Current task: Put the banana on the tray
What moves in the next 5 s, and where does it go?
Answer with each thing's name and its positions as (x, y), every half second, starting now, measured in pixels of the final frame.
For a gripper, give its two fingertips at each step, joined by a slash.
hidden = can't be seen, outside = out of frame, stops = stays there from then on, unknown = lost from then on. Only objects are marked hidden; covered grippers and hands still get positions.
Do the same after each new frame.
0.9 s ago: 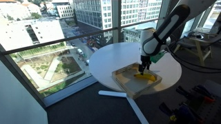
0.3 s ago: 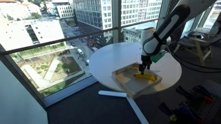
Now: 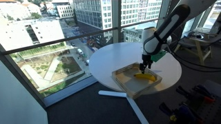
gripper: (149, 68)/(143, 73) (151, 67)/(144, 71) (153, 64)/(145, 68) (154, 61)/(146, 64) (155, 58)/(147, 62) (157, 57)/(149, 61) (159, 56)/(150, 59) (160, 54)/(152, 57) (162, 53)/(153, 56) (164, 54)/(155, 57) (164, 54)/(155, 57)

